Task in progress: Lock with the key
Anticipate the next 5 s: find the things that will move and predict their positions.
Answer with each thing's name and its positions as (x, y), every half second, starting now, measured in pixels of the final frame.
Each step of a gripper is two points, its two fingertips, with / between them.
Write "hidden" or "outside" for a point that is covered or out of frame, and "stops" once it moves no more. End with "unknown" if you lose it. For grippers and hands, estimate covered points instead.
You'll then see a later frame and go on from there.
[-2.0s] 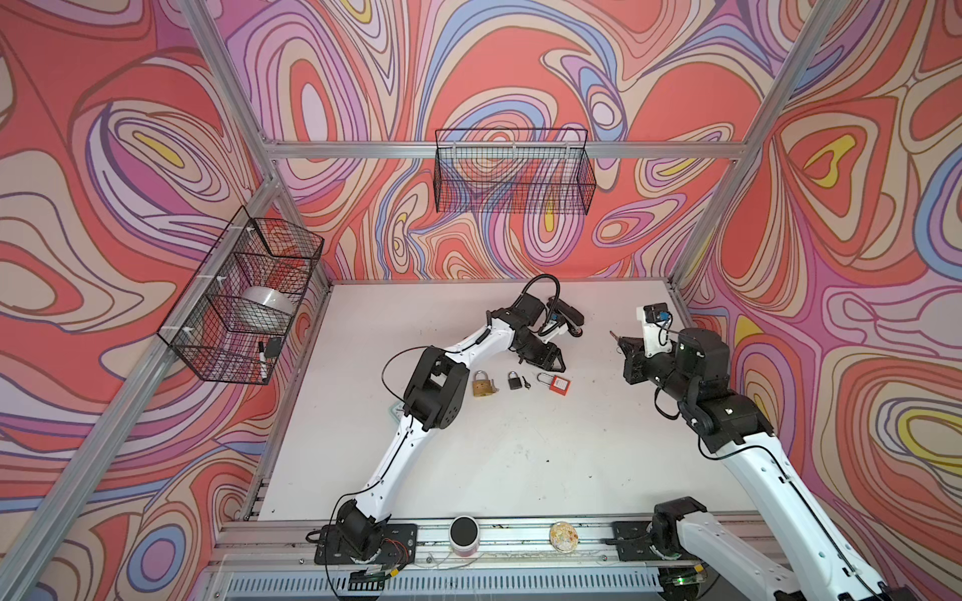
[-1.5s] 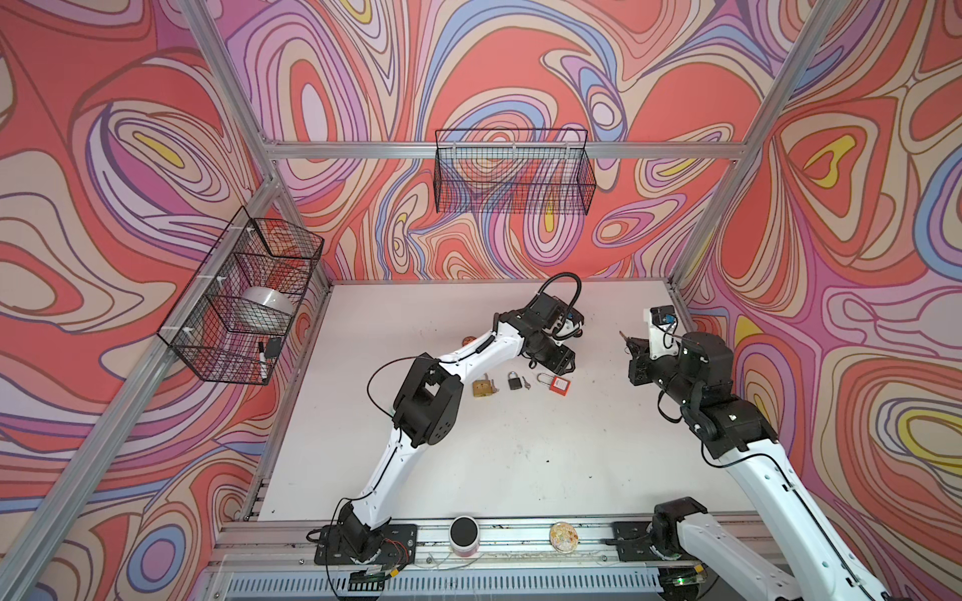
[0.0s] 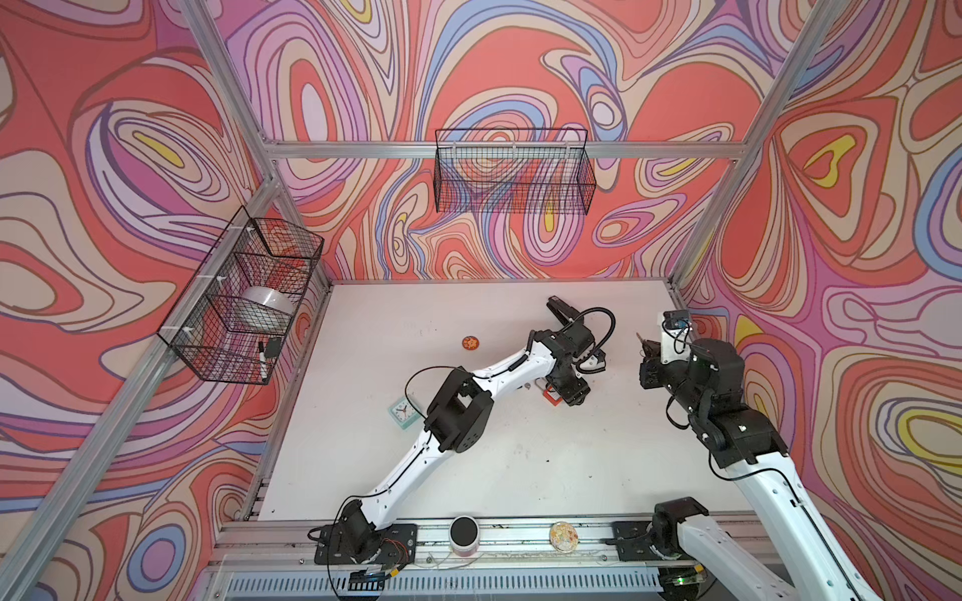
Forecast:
robot's left gripper: (567, 387)/(581, 403) (565, 397)/(577, 416) (558, 381)/(569, 404) (551, 380)/(562, 404) (545, 378)/(556, 401) (543, 381)/(555, 409) (535, 375)/(547, 402) stops

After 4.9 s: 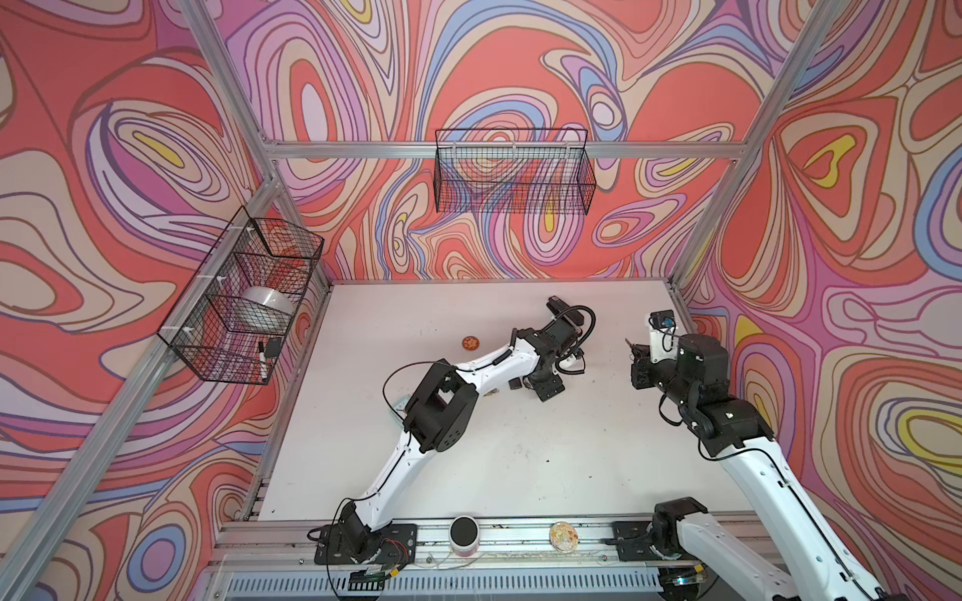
small metal key: (630, 344) (610, 362) (590, 375) (574, 375) (566, 384) stops
robot's left gripper: (535, 370)/(550, 394) (532, 356)/(551, 379) (501, 351)/(522, 368) (494, 352)/(517, 368) (493, 356)/(516, 371) (490, 354)/(513, 369) (456, 341)/(487, 351) (395, 349)/(432, 351) (354, 363)/(393, 357) (364, 375)/(402, 372) (365, 362)/(402, 359)
robot's right gripper: (634, 348)/(634, 348) (626, 353)/(626, 353) (592, 375)/(592, 375) (576, 378)/(576, 378) (569, 386)/(569, 386) (566, 382)/(571, 390) (572, 354)/(596, 373) (598, 339)/(636, 344) (614, 350)/(649, 356) (616, 357)/(651, 362) (612, 344)/(646, 348)

